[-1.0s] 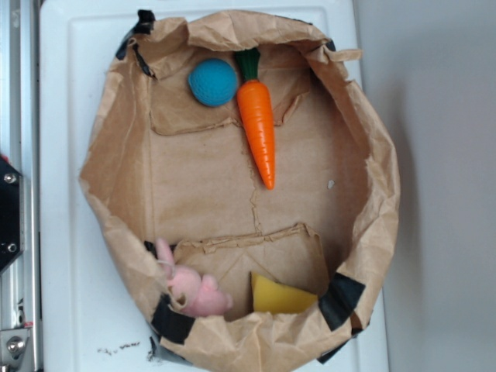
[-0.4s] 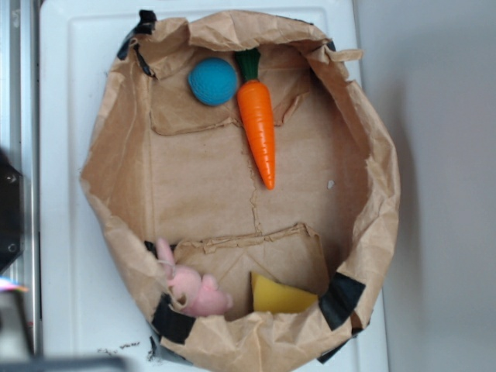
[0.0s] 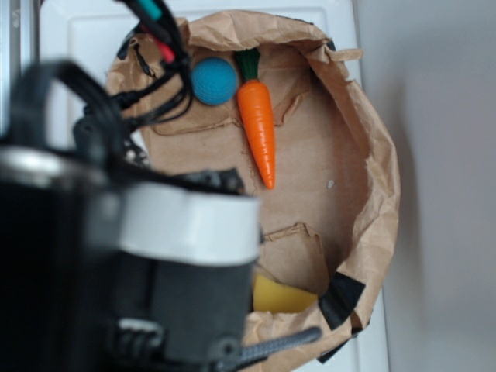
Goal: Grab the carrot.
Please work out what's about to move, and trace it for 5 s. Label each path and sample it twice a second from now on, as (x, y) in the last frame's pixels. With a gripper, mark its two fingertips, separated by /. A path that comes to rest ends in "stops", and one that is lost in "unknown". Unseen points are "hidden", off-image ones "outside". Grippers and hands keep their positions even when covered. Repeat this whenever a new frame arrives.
robot's right gripper: (123, 186)/(163, 300) (140, 173)/(204, 263) (158, 181)/(228, 260) (219, 154)/(300, 182) (236, 125)/(314, 146) (245, 129)/(315, 150) (282, 130)/(347, 150) (280, 132)/(346, 152) (267, 112)/(339, 131) (221, 89)/(295, 107) (223, 107)/(291, 124)

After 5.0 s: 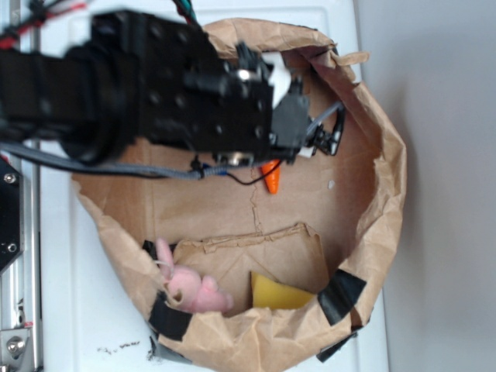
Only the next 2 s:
orange toy carrot: (263, 122) (266, 125) (281, 128) (274, 125) (242, 149)
robot's right gripper: (223, 107)/(291, 124) (239, 121)/(291, 135) (253, 134)/(301, 148) (260, 133)/(310, 160) (223, 130)/(246, 182)

